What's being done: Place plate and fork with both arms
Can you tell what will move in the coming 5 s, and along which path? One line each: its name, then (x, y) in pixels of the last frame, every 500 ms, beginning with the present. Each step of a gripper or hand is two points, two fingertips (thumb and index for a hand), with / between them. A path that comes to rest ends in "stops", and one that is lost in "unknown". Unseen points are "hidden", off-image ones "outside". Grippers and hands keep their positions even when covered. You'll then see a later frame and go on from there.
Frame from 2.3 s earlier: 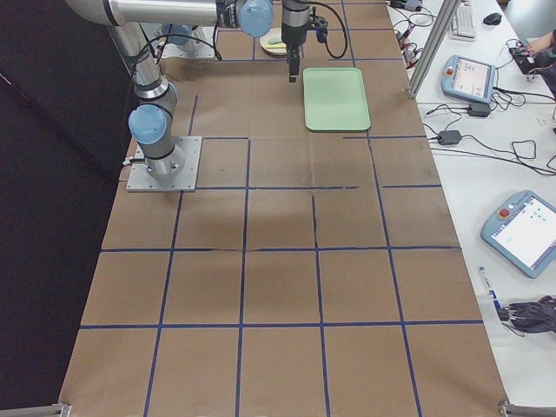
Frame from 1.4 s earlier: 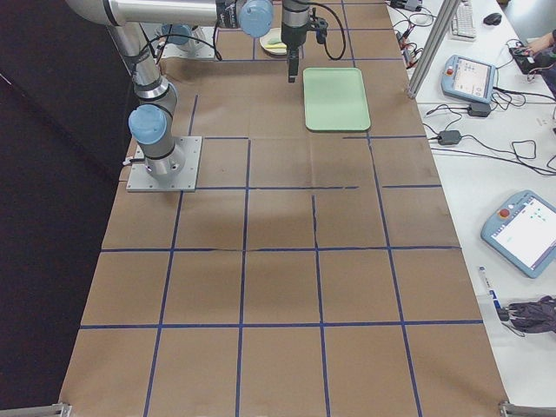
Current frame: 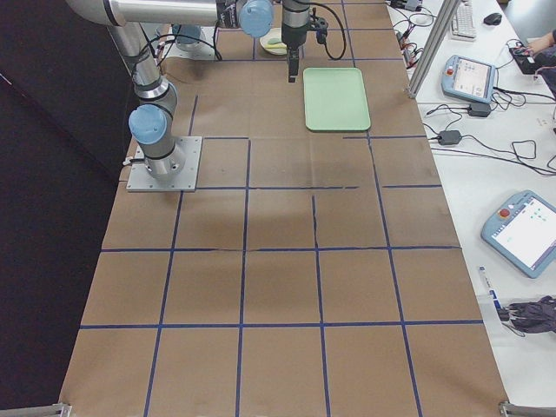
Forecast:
robot's left gripper: outside/(279, 4) (282, 5)/(278, 11) (285, 13)/(283, 18) (286, 22)/(284, 25) (285, 25)/(283, 28) stops

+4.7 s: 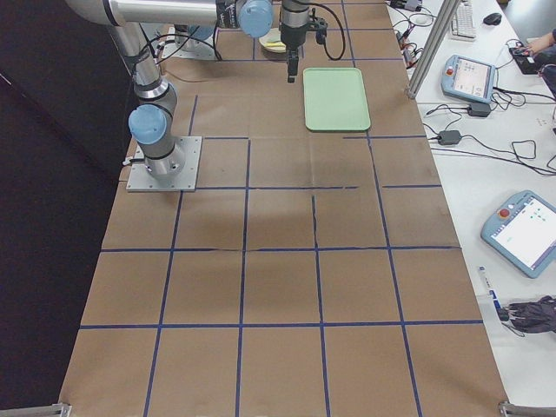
round cream plate: (279, 40) (290, 42) (301, 45) (315, 57) (329, 71) (342, 84) (339, 89) stops
yellow plastic fork: (279, 44) (290, 47) (301, 50) (315, 63) (329, 77) (342, 90) (339, 95) stops
robot's left gripper: (281, 29)/(281, 29) (286, 26)/(286, 26) (300, 30)/(300, 30) (319, 42)/(319, 42) (339, 58)/(339, 59) (341, 71)/(341, 71) (338, 74)/(338, 74) (337, 74)/(337, 75) (338, 72)/(338, 74) (333, 44)/(332, 49) (296, 6)/(293, 15)

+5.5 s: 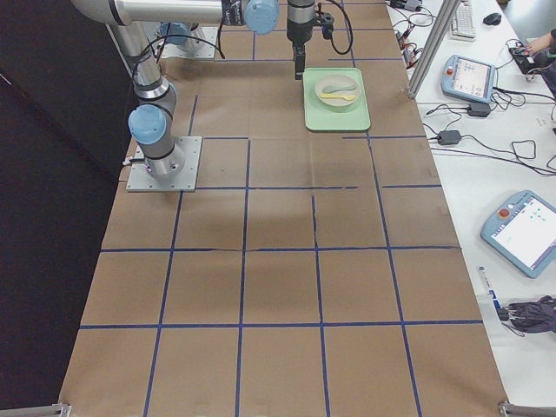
robot's right gripper: (297, 62)/(299, 79) (312, 54)/(314, 70) (330, 49)/(332, 63) (335, 64)/(336, 77) (334, 78)/(335, 90) (335, 89)/(335, 95) (335, 92)/(335, 97) (334, 94)/(334, 100) (334, 95)/(334, 100) (334, 96)/(334, 99) (337, 91)/(337, 93)

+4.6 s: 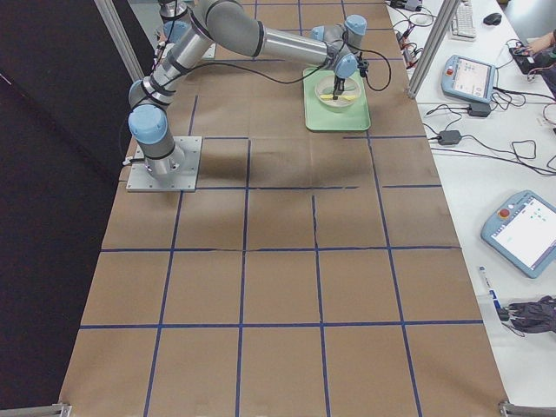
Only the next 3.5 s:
yellow plastic fork: (338, 96) (338, 98) (339, 99) (339, 102) (338, 110) (337, 118) stops
human hand: (525, 49)/(519, 50) (525, 49)/(519, 50) (525, 49)/(519, 50) (526, 49)/(520, 51) (529, 50)/(524, 53) (532, 52)/(528, 55) (536, 48)/(533, 49) (540, 42)/(537, 41)
robot's right gripper: (334, 96)/(334, 99) (337, 88)/(337, 91) (335, 88)/(336, 91) (334, 104)/(334, 107) (333, 117)/(333, 120) (335, 114)/(336, 122) (332, 97)/(334, 113) (304, 82)/(305, 99)

